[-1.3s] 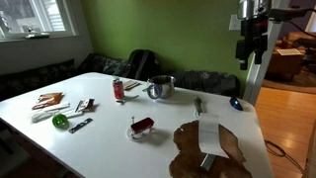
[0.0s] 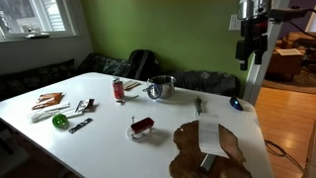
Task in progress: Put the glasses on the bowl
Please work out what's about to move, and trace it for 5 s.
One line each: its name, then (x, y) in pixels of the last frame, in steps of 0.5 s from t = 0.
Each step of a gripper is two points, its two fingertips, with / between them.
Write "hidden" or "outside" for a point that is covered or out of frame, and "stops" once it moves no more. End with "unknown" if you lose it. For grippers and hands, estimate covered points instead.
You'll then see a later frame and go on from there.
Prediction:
blue and black glasses: (236, 104) (236, 104) (236, 104) (236, 104) (236, 104) (236, 104) (229, 102) (221, 97) (205, 98) (177, 107) (161, 113)
gripper: (258, 65)/(244, 70) (247, 63)/(231, 66) (253, 87)/(236, 88) (250, 93)/(233, 94) (241, 96)/(225, 95) (235, 103)/(224, 102) (227, 103)/(225, 103) (216, 96)/(214, 96) (205, 97)/(203, 97) (166, 108)/(164, 108) (160, 111)/(158, 111)

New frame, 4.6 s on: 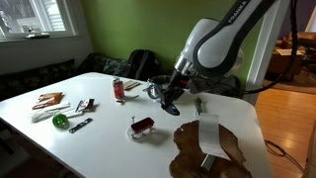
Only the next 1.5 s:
blue and black glasses: (171, 109) (159, 114) (150, 119) (147, 122)
gripper: (166, 108)/(164, 108) (155, 113)/(153, 113) (144, 116)/(142, 117) (142, 120)/(140, 121)

